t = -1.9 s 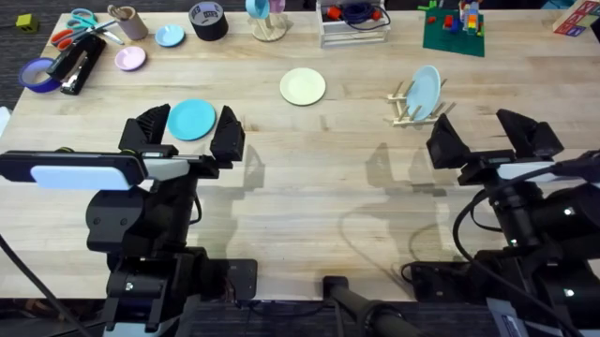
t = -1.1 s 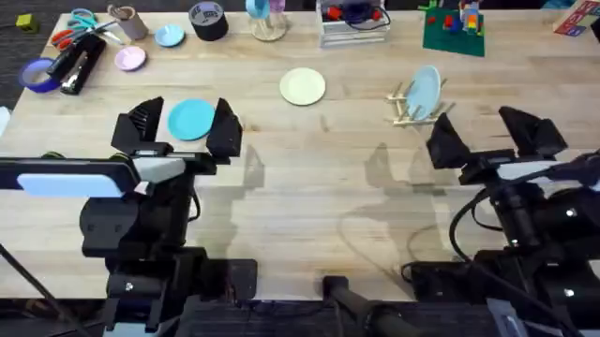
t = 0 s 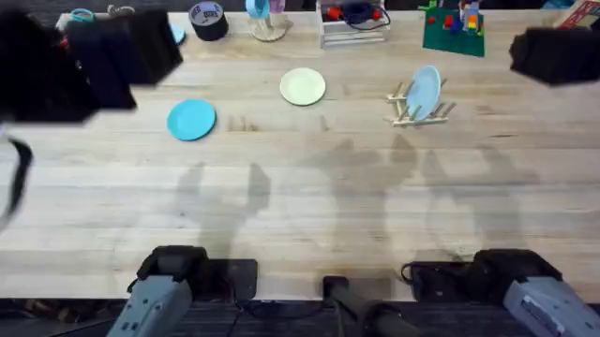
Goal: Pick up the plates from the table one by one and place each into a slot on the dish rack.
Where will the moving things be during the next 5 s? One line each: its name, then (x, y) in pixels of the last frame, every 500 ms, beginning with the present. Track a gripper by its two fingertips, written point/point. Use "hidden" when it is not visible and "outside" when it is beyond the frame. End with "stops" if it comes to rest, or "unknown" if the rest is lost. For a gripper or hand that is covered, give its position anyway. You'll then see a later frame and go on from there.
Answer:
robot's left gripper: (58, 25)/(153, 22) (119, 6)/outside (134, 13)/(203, 7) (169, 16)/(170, 16) (204, 7)/(204, 7) (260, 21)/(260, 21) (277, 47)/(277, 47) (283, 63)/(283, 63) (284, 81)/(285, 81) stops
robot's right gripper: (523, 40)/outside (498, 18)/(568, 14) (495, 8)/(563, 8) (496, 5)/(564, 6) outside outside outside outside outside outside (431, 13)/(489, 7)

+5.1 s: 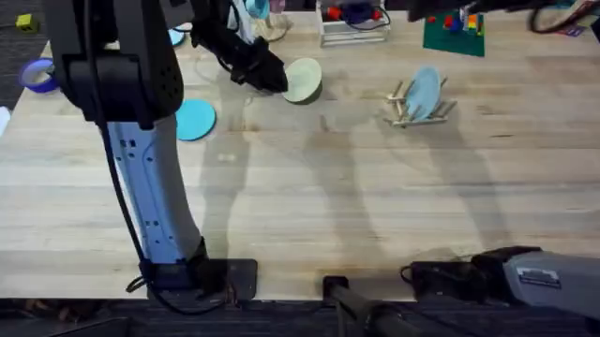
cream plate: (301, 80) (301, 80) (301, 80) (301, 80) (301, 80) (299, 78) (300, 84) (317, 75) (368, 48) (453, 31) (510, 25)
robot's left gripper: (284, 86)/(284, 86) (284, 86)/(284, 86) (284, 86)/(284, 86) (284, 86)/(284, 86) (284, 86)/(284, 86) (284, 86)/(284, 86) (281, 83)/(281, 83) (266, 41)/(266, 41) (226, 5)/(226, 5) outside (136, 3)/(153, 4)
robot's right gripper: (416, 15)/(470, 8) (358, 31)/(398, 29) (338, 38)/(372, 43) (316, 52)/(348, 59) (296, 65)/(327, 72) (304, 71)/(317, 75) (307, 74)/(307, 74) (317, 69)/(317, 69) (366, 26)/(366, 26) (465, 2)/(465, 2) outside

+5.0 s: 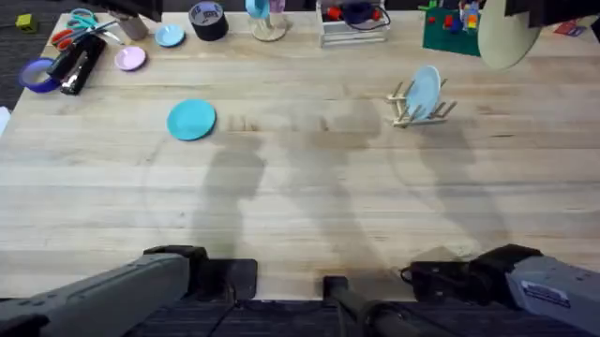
cream plate: (510, 25) (516, 26) (517, 27) (517, 31) (510, 39) (495, 47) (482, 56) (476, 63) (458, 79) (451, 85) (448, 86)
robot's left gripper: (136, 3)/(153, 4) (103, 1)/(187, 7) stops
robot's right gripper: outside (537, 0)/(537, 0) (536, 0)/(536, 0) (536, 6)/(536, 6) (522, 17)/(522, 17) (506, 26)/(506, 26) (489, 37)/(489, 37) (484, 45)/(484, 45) (466, 60)/(466, 60) (459, 63)/(459, 63) (456, 63)/(456, 63)

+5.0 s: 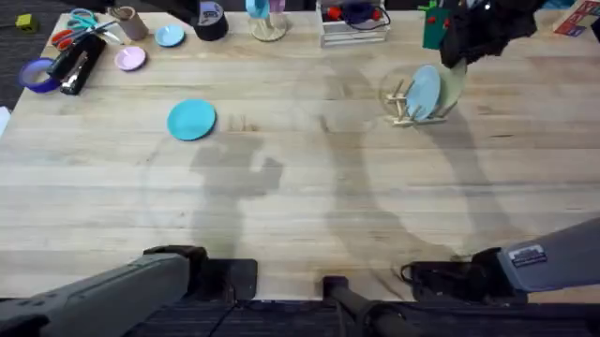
cream plate: (448, 86) (441, 90) (440, 90) stops
robot's left gripper: (103, 1)/(187, 7) (103, 1)/(187, 7) (103, 1)/(187, 7) (103, 1)/(187, 7) (103, 1)/(187, 7) (103, 1)/(187, 7) (103, 1)/(187, 7) (103, 1)/(187, 7) (143, 4)/(145, 4) (148, 5)/(148, 5) (147, 62)/(148, 62)
robot's right gripper: (456, 63)/(456, 63) (447, 69)/(447, 69) (447, 68)/(447, 68) (444, 69)/(449, 68) (444, 67)/(452, 66) (485, 52)/(503, 49) (494, 63)/(565, 56) (489, 66)/(561, 62) (485, 56)/(555, 52) (488, 13)/(560, 10) outside

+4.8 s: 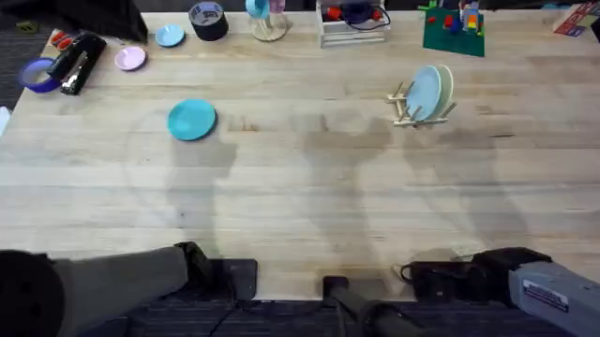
turquoise plate: (191, 119) (191, 119) (191, 119) (191, 119) (191, 119) (193, 113) (195, 107) (196, 105) (198, 106) (202, 111) (206, 117)
robot's left gripper: (140, 32)/(140, 32) (156, 88)/(156, 87) (160, 103)/(160, 103) (159, 104)/(159, 104) (166, 104)/(166, 104) (176, 114)/(176, 114) (181, 106)/(181, 106) (183, 104)/(183, 104) (183, 104)/(183, 104) (188, 108)/(188, 108) (181, 107)/(181, 107)

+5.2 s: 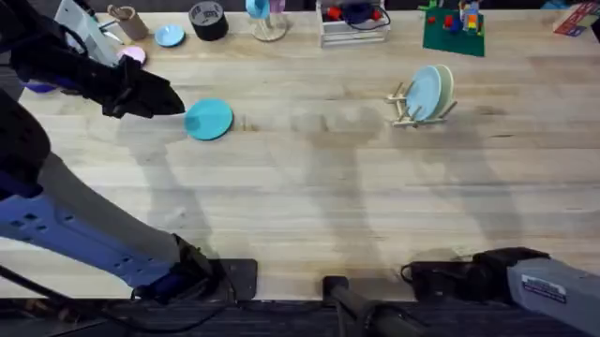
robot's left gripper: (180, 107)/(180, 107) (179, 105)/(179, 105) (181, 111)/(181, 111) (187, 118)/(187, 118) stops
robot's right gripper: outside outside outside outside (412, 5)/(465, 14) (313, 58)/(358, 62) (260, 87)/(302, 92) (230, 87)/(270, 99) (204, 98)/(244, 111) (199, 102)/(236, 118) (216, 115)/(217, 115)

